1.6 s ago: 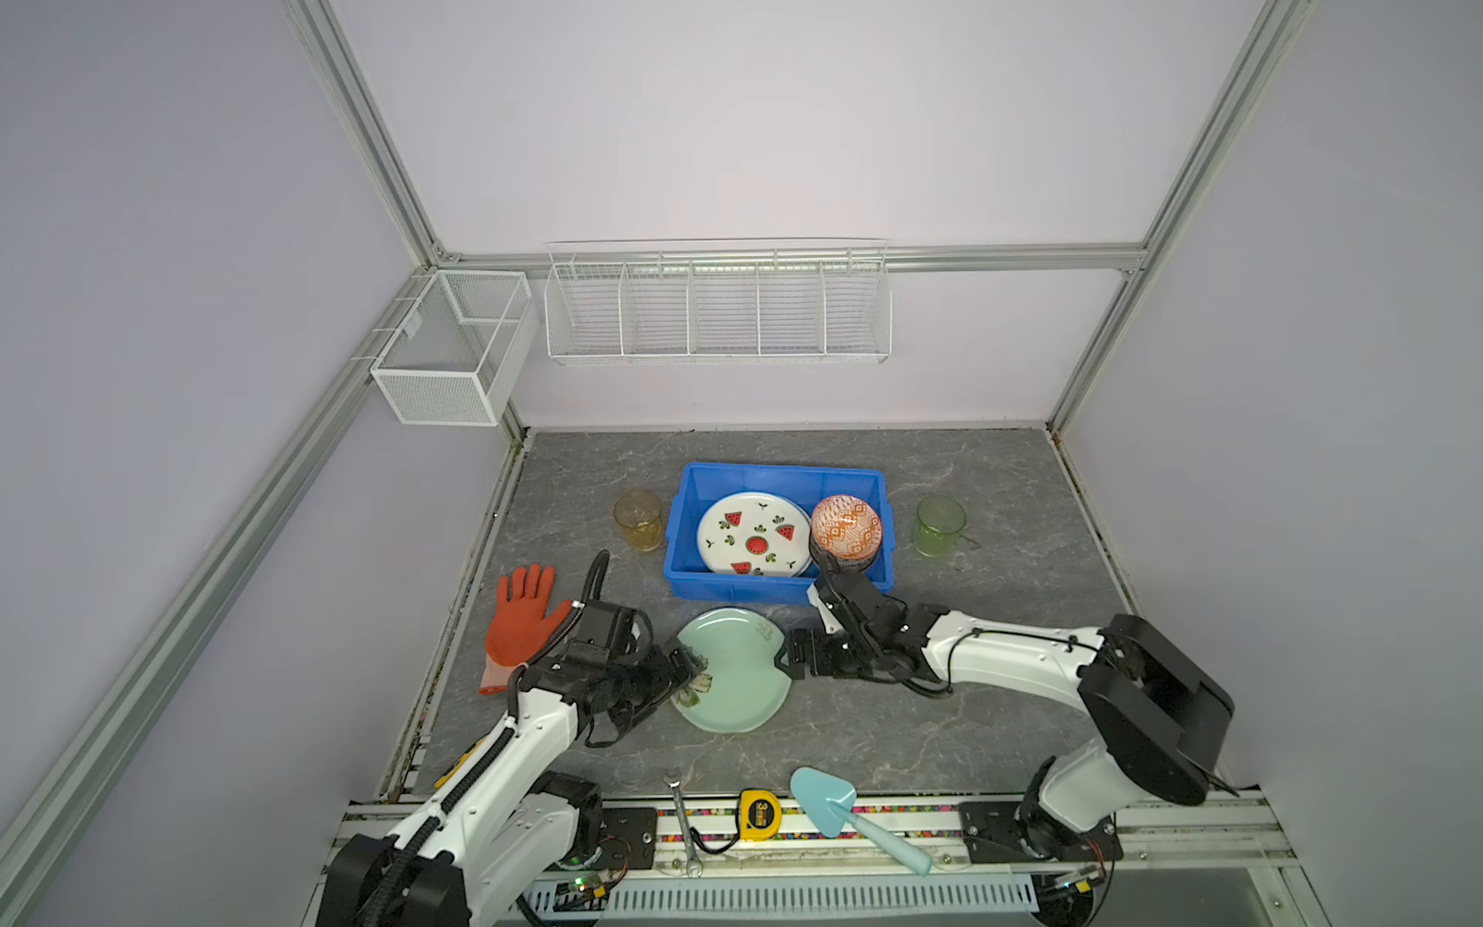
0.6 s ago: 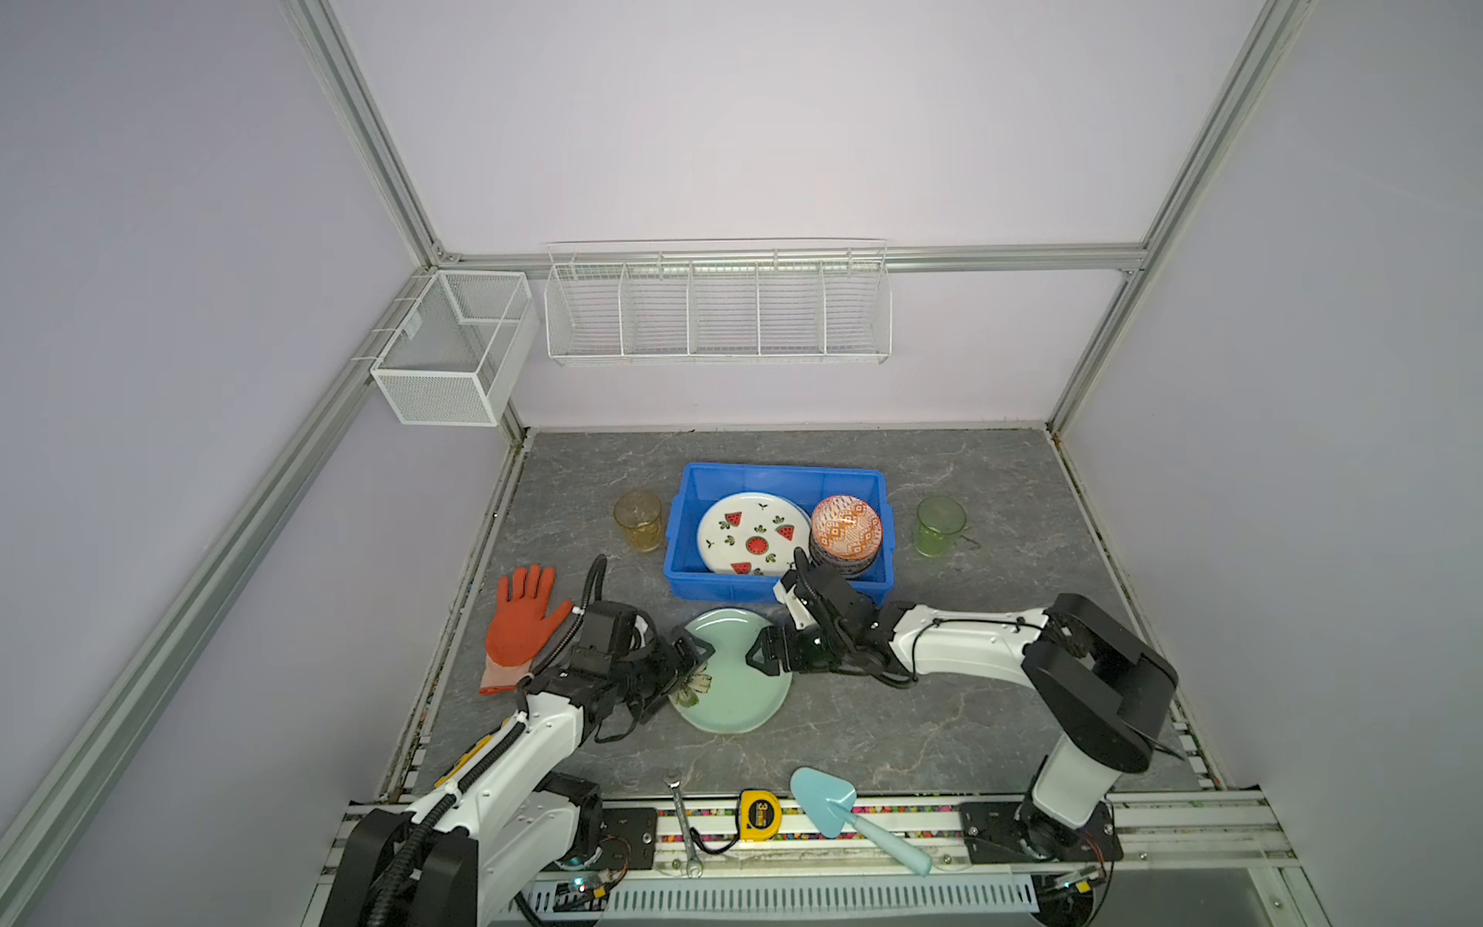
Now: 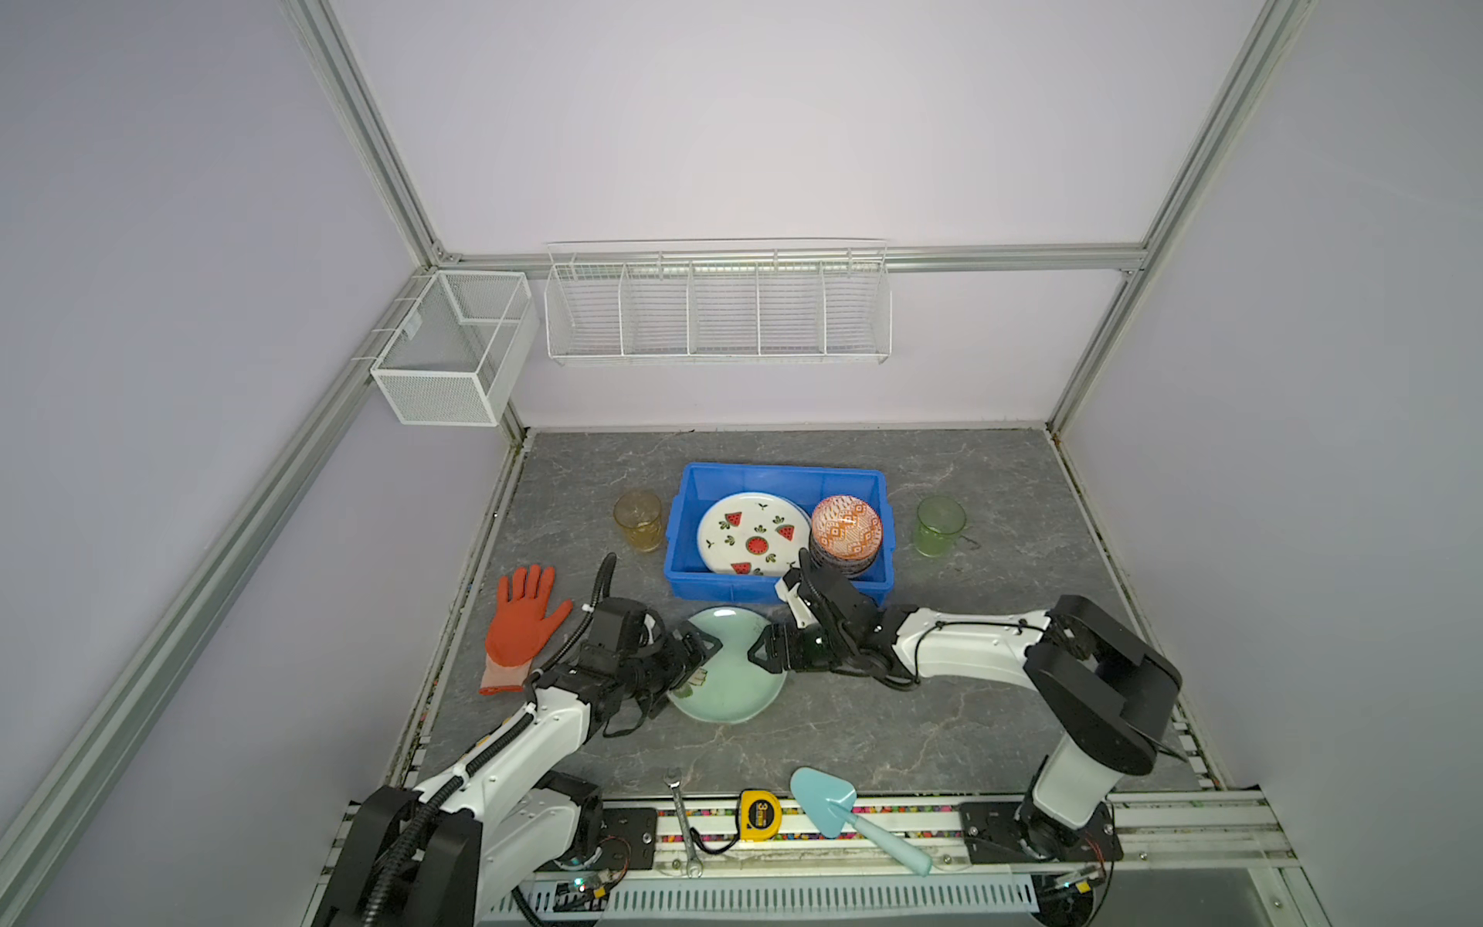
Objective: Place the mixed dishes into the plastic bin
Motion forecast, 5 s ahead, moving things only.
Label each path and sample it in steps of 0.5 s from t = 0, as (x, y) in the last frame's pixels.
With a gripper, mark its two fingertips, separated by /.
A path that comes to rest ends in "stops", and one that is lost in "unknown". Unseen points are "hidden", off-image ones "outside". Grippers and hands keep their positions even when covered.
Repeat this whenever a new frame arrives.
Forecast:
pale green flower plate: (728, 665) (728, 665) (729, 663) (734, 657) (724, 655) (742, 629) (761, 602) (765, 586) (758, 524) (750, 514) (747, 507)
left gripper: (721, 642)/(697, 672) (719, 654)/(699, 677) (717, 663)/(699, 681) (708, 667)/(695, 680) (695, 667)/(685, 679) (707, 641)/(697, 654) (727, 610)/(715, 624) (731, 594)/(720, 605) (725, 538)/(716, 549) (723, 524)/(713, 536) (721, 516)/(712, 528)
right gripper: (758, 637)/(751, 663) (763, 637)/(758, 663) (767, 637)/(765, 662) (772, 634)/(769, 659) (786, 624)/(786, 645) (808, 600)/(814, 618) (815, 597)/(818, 611) (818, 585)/(821, 599) (839, 579)/(848, 591) (848, 575)/(858, 589) (860, 573)/(871, 589)

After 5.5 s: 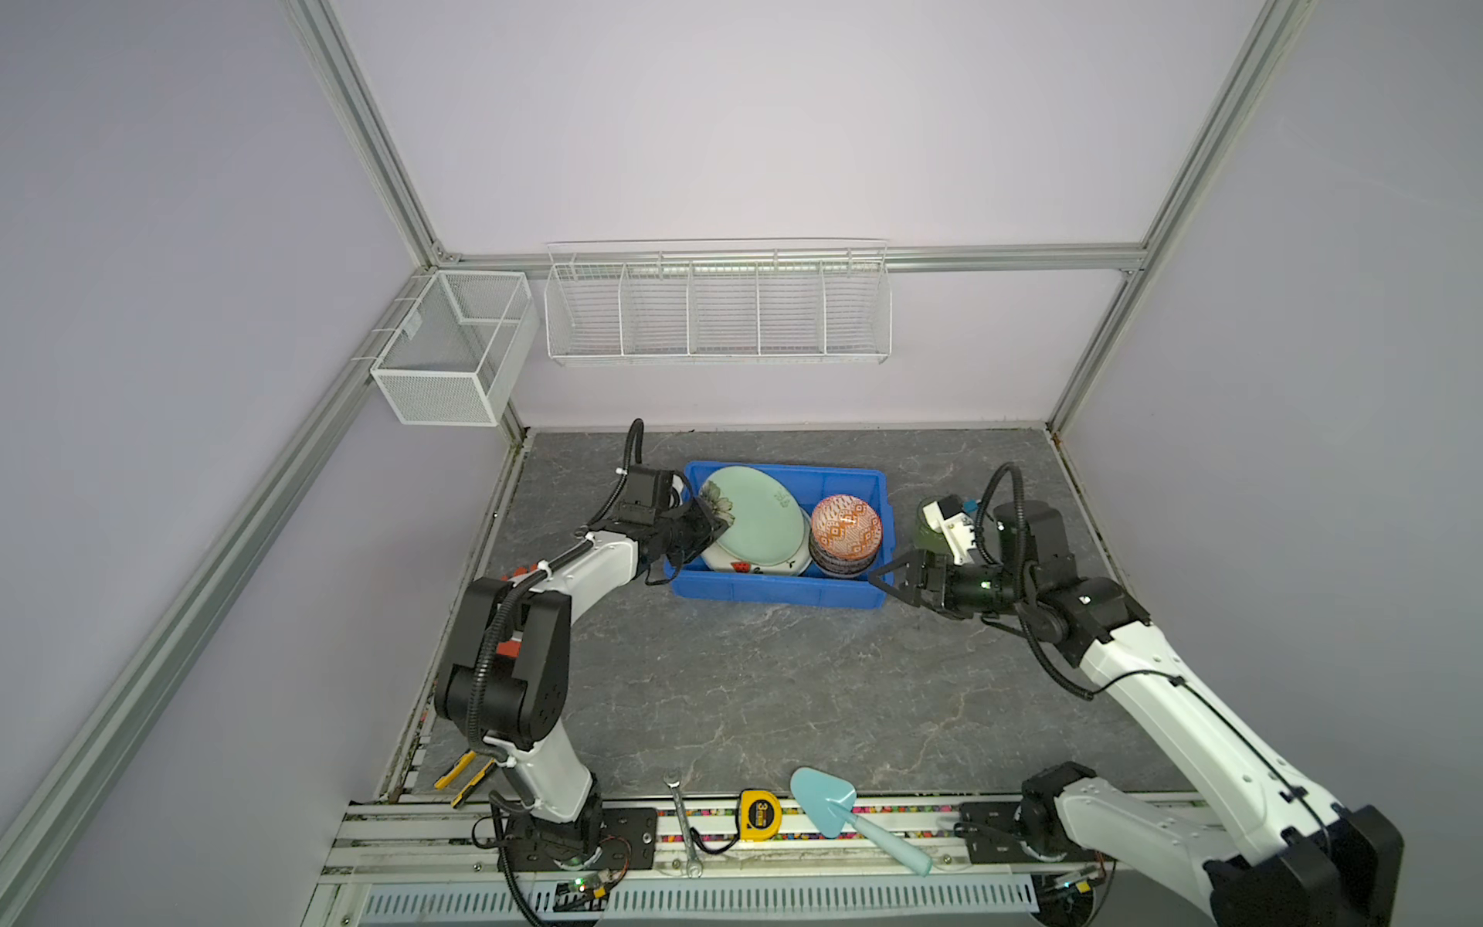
left gripper: (728, 521)/(718, 533) (728, 524)/(718, 535) (728, 519)/(718, 533) (728, 523)/(719, 537) (730, 531)/(720, 543) (733, 520)/(733, 542) (728, 495)/(738, 531) (694, 476)/(705, 515) (661, 488)/(670, 525) (654, 503)/(663, 544) (655, 515)/(665, 554)
right gripper: (867, 572)/(878, 591) (867, 572)/(878, 591) (871, 570)/(883, 589) (872, 570)/(884, 589) (873, 570)/(885, 589) (887, 565)/(897, 585) (916, 543)/(922, 566) (955, 491)/(950, 514) stops

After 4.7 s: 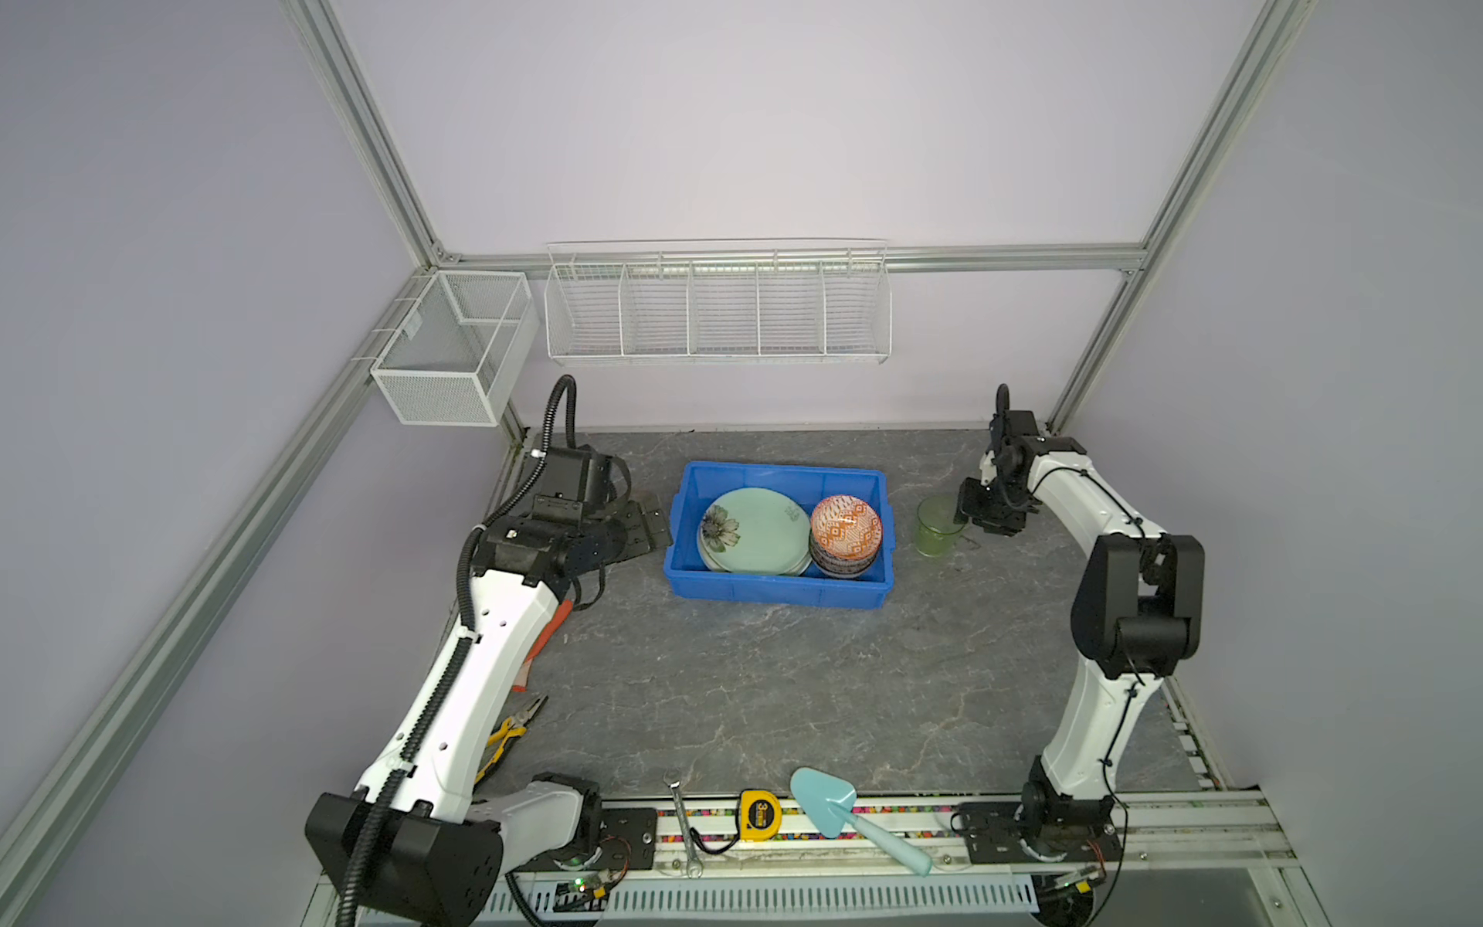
green glass cup: (938, 526) (936, 526) (941, 520) (946, 514) (921, 502) (875, 486) (856, 484) (846, 491) stops
left gripper: (651, 505)/(660, 547) (658, 521)/(667, 559) (649, 523)/(661, 561) (641, 525)/(654, 564) (632, 523)/(647, 562) (624, 517)/(640, 556) stops
right gripper: (962, 496)/(957, 521) (955, 505)/(957, 521) (959, 500)/(961, 517) (962, 496)/(965, 512) (937, 484)/(940, 499) (892, 468)/(896, 482) (869, 465)/(875, 481) (857, 475)/(862, 491) (852, 478)/(858, 494) (850, 473)/(857, 491) (864, 452)/(869, 476)

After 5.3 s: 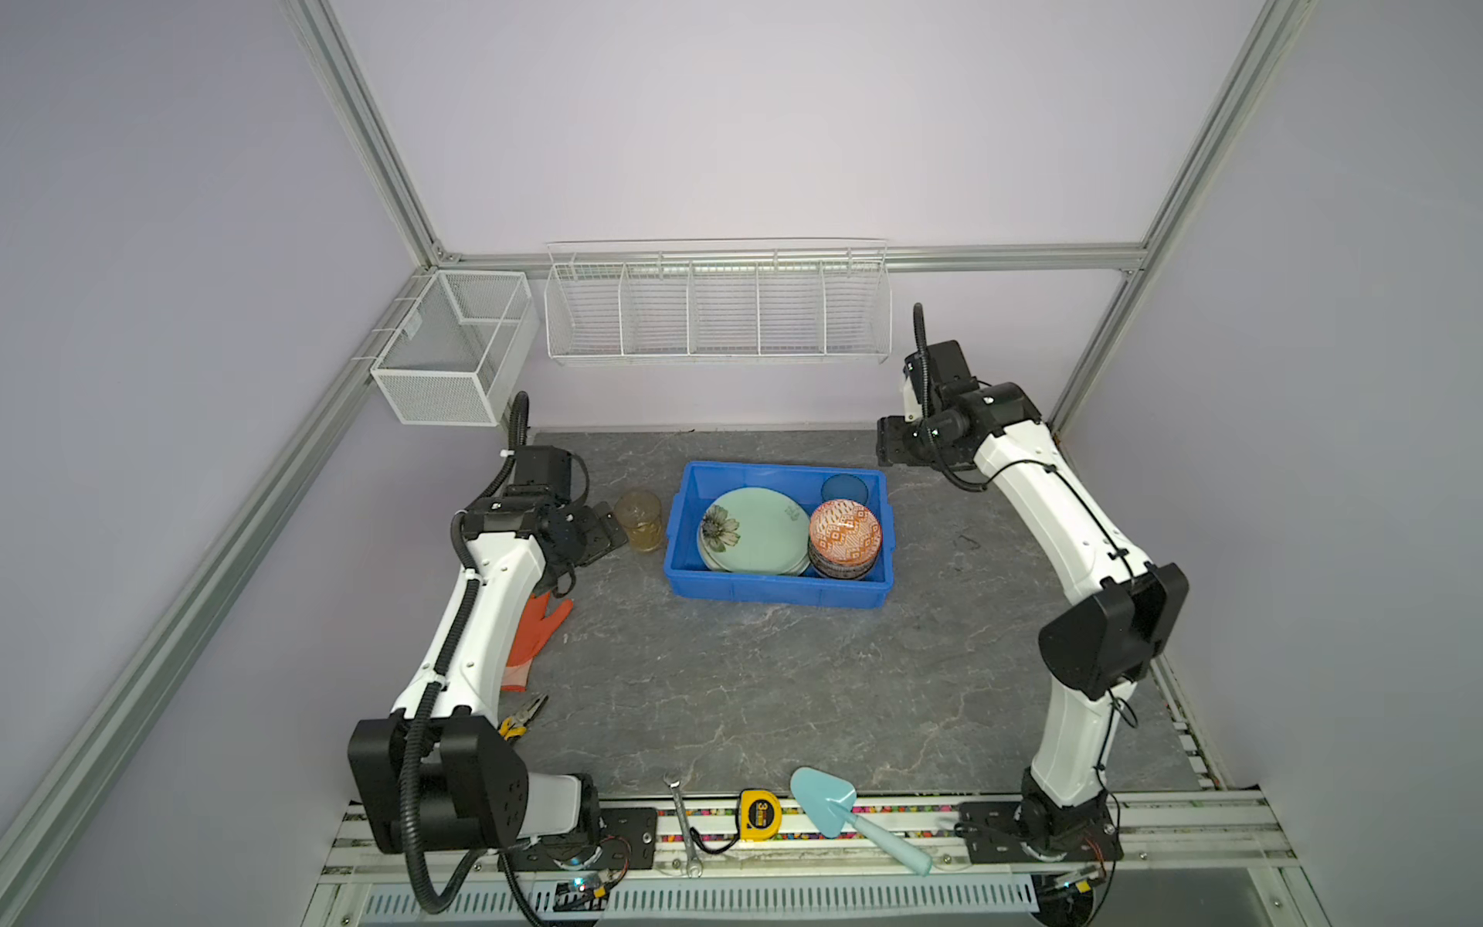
amber glass cup: (642, 519) (642, 519) (642, 519) (642, 519) (642, 517) (629, 528) (665, 566) (716, 580) (737, 596) stops
left gripper: (612, 508)/(626, 542) (621, 497)/(620, 526) (630, 487)/(614, 510) (633, 490)/(617, 513) (635, 494)/(623, 517) (625, 510)/(616, 528) (654, 550)/(644, 568) (704, 563)/(695, 581) (725, 572)/(716, 591) stops
right gripper: (881, 436)/(883, 463) (903, 474)/(904, 506) (925, 512)/(925, 549) (912, 514)/(915, 552) (897, 514)/(899, 552) (824, 502)/(834, 540) (761, 523)/(771, 562) (738, 549)/(748, 585) (735, 559)/(744, 591) (746, 559)/(755, 584) (745, 559)/(755, 582)

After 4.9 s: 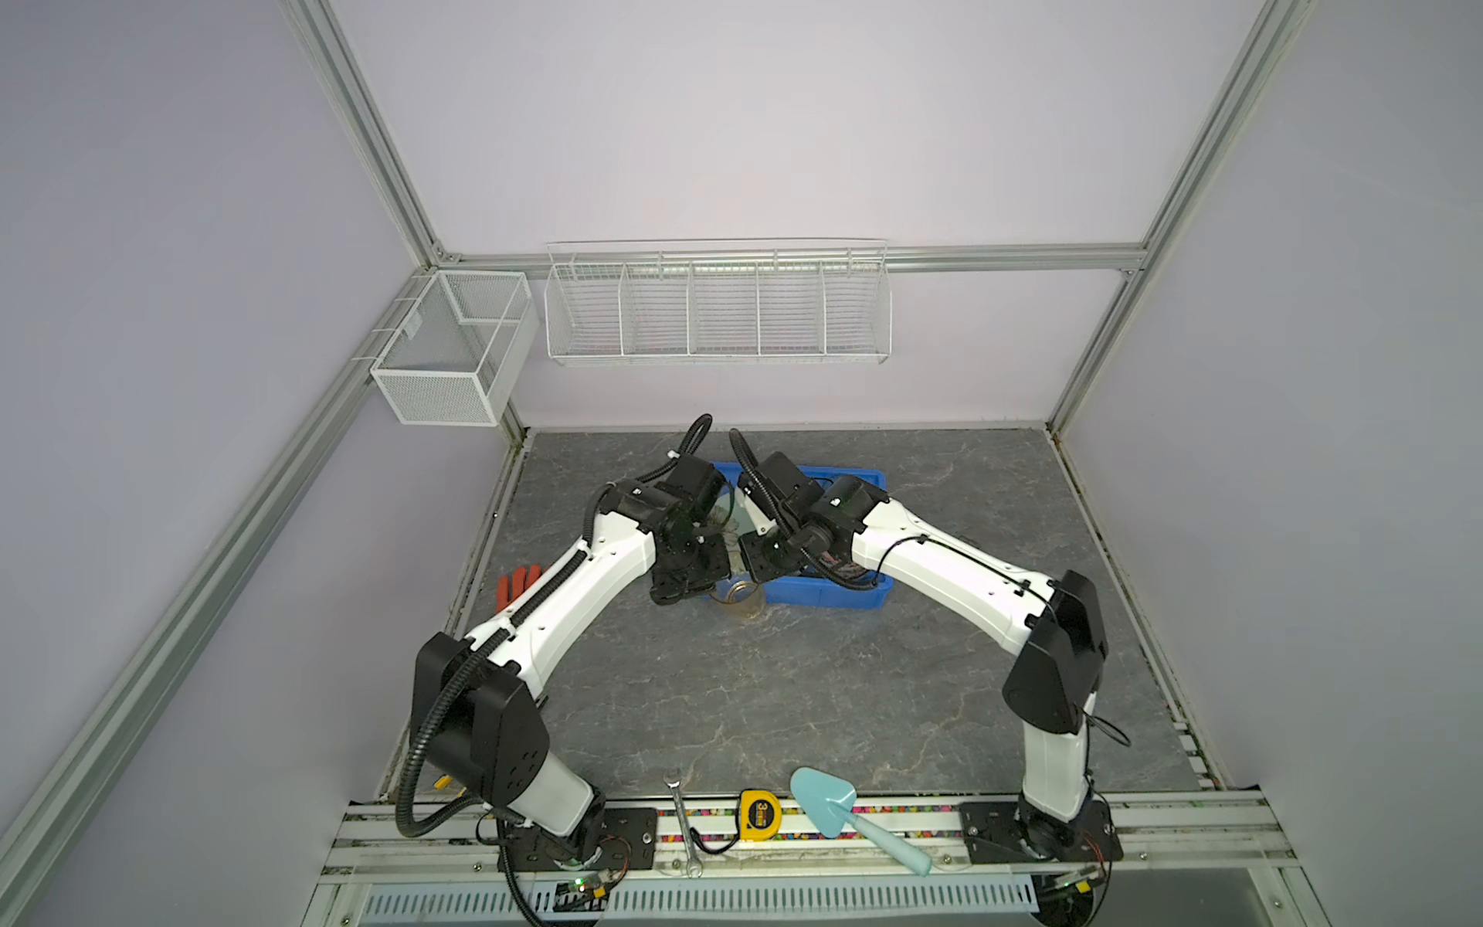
amber glass cup: (737, 596) (739, 595) (739, 592) (755, 562) (776, 523) (812, 466) (839, 458) (852, 469) (853, 484) stops
left gripper: (728, 570)/(714, 591) (730, 559)/(714, 585) (730, 538)/(723, 568) (718, 514)/(718, 546) (701, 489)/(707, 523) (685, 475)/(694, 510) (673, 481)/(682, 514) stops
right gripper: (744, 559)/(755, 582) (747, 562)/(756, 583) (750, 565)/(759, 586) (772, 539)/(779, 560) (800, 503)/(806, 524) (842, 450)/(845, 470) (863, 439)/(865, 458) (868, 447)/(870, 465) (862, 462)/(866, 481) stops

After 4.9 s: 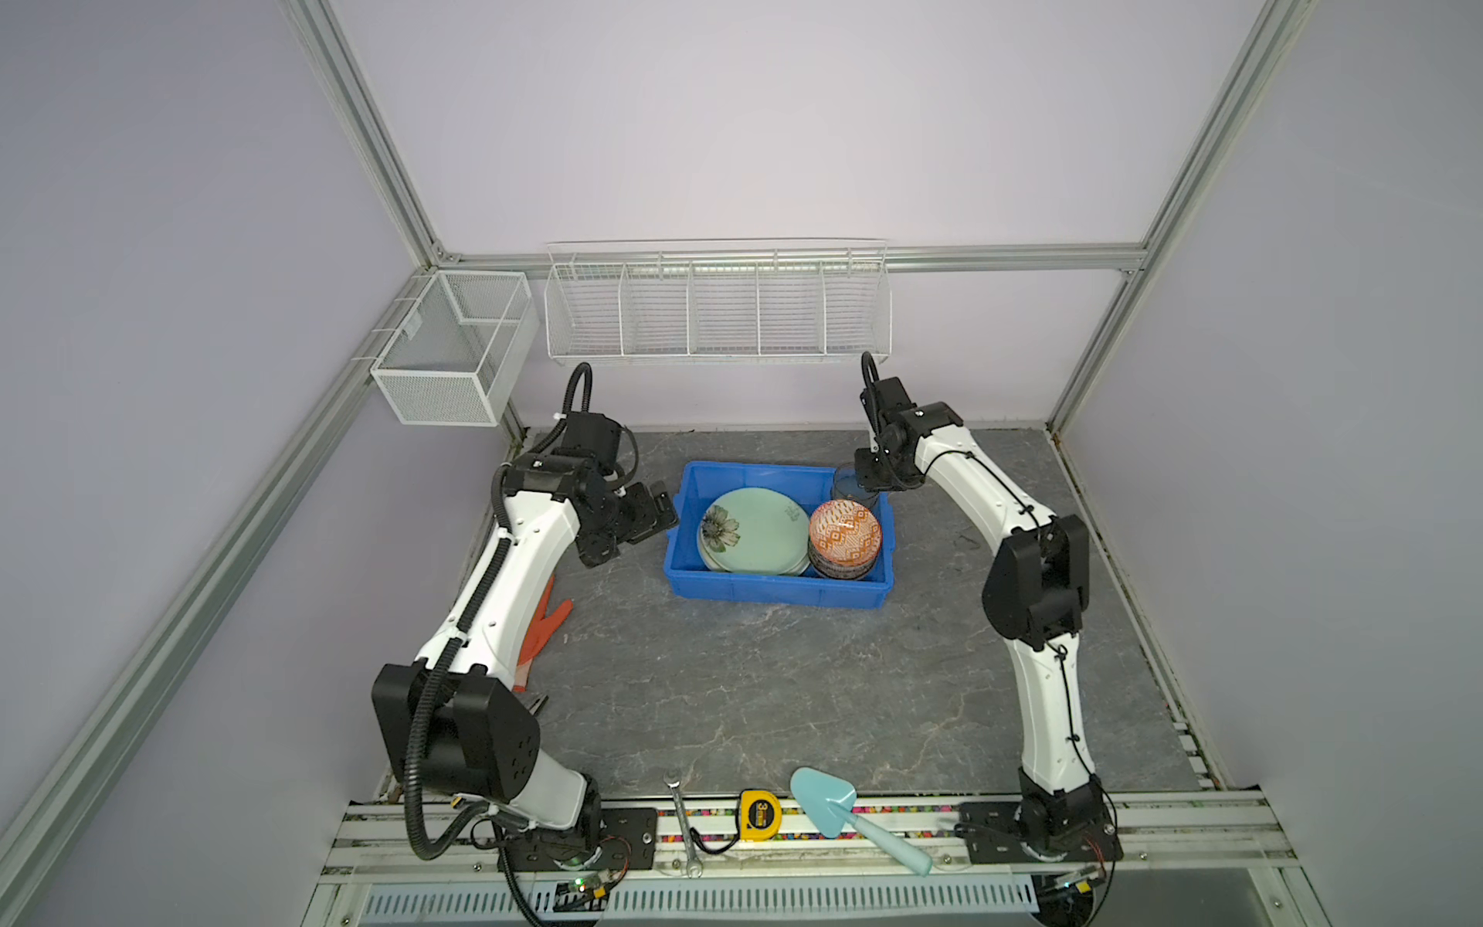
left gripper: (665, 489)/(677, 524) (656, 484)/(667, 521) (623, 461)/(640, 498) (615, 481)/(631, 520) (618, 522)/(632, 561) (617, 540)/(631, 579) stops
right gripper: (857, 466)/(864, 489) (878, 424)/(881, 454) (917, 488)/(917, 524) (954, 534)/(954, 571) (965, 566)/(965, 603) (970, 561)/(968, 595) stops

